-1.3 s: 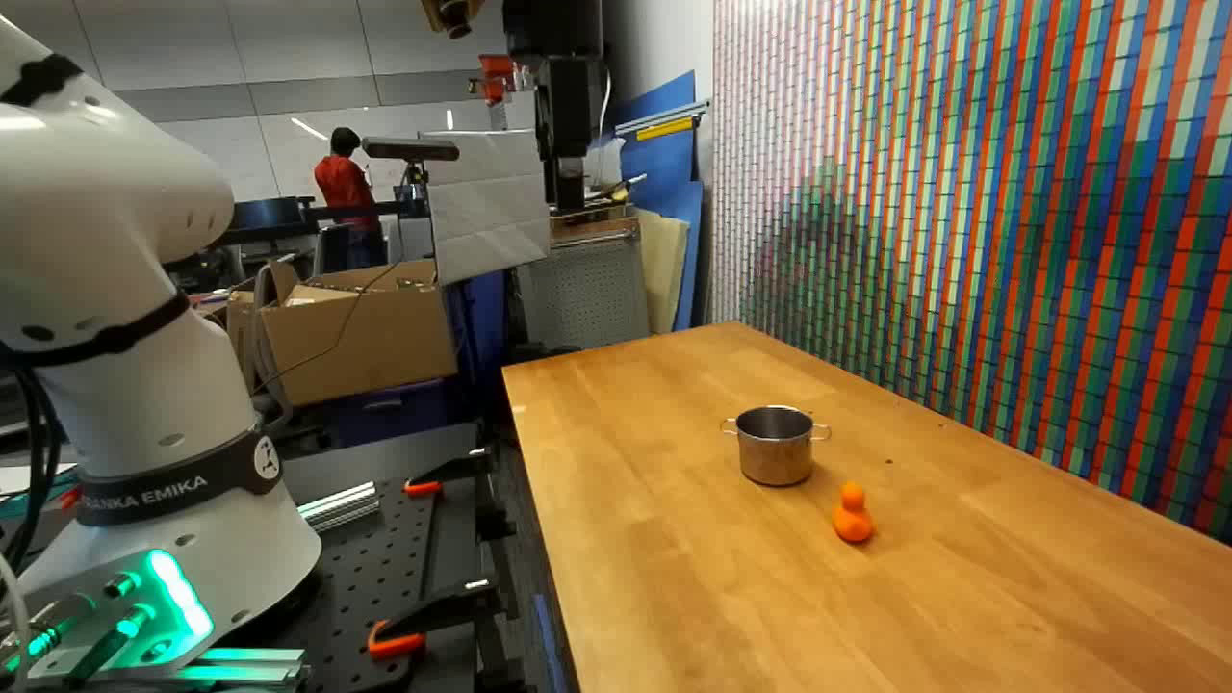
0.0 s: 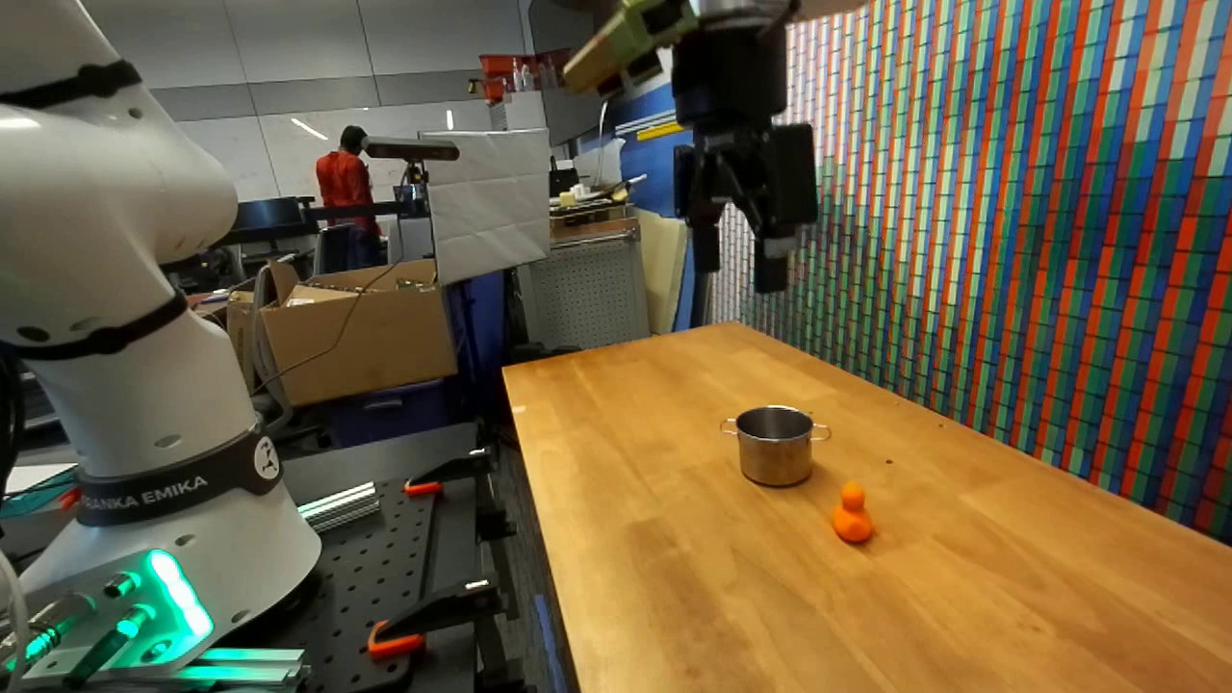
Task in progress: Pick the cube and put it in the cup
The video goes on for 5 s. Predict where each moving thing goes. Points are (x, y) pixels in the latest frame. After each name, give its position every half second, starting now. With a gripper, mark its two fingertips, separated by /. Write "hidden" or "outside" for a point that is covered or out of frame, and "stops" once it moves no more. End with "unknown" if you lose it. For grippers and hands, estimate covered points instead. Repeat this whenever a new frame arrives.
orange toy figure: (851, 516) (851, 516) (851, 516) (851, 516) (850, 511) (843, 477) (835, 443) (824, 405) (799, 366) (783, 409) (770, 447)
gripper: (770, 291)/(709, 274) (813, 399)/(739, 359) (801, 442)/(720, 406) (864, 498)/(776, 467) (912, 528)/(822, 497) (888, 538)/(832, 515) (888, 504)/(853, 490) (844, 406)/(818, 388) (809, 379)/(790, 359) (786, 409)/(761, 375) (827, 388)/(781, 344)

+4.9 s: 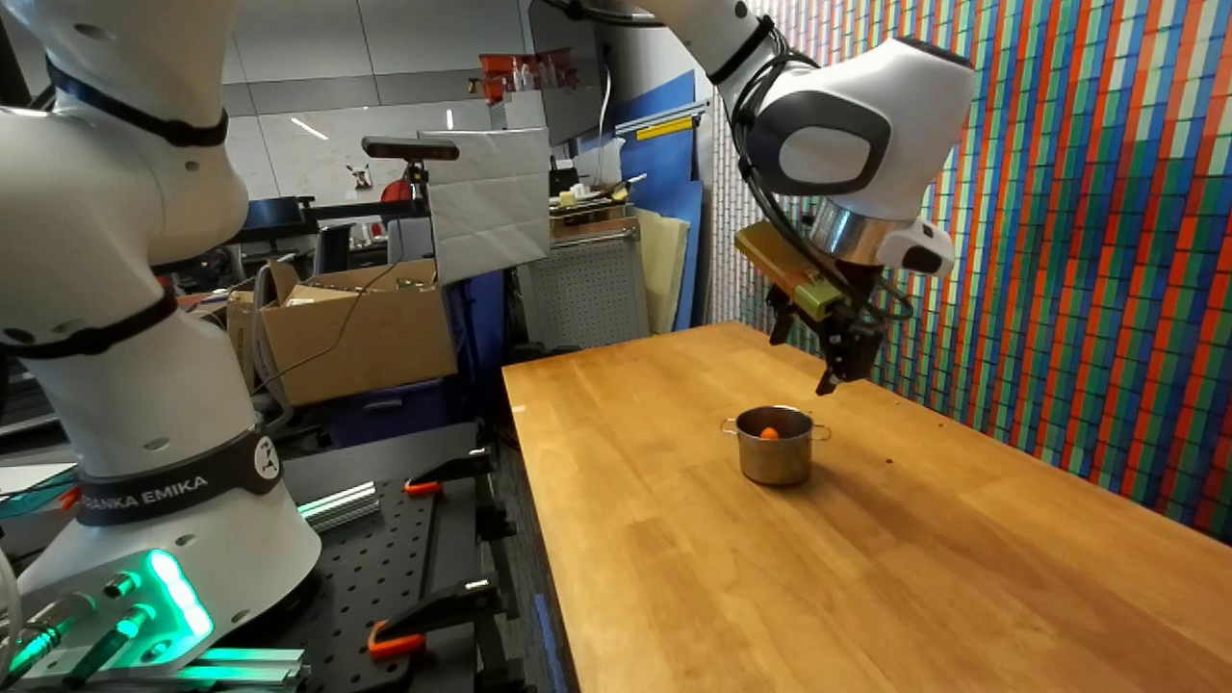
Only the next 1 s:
gripper: (822, 394)/(778, 348) (824, 336)/(775, 301) (818, 317)/(770, 289)

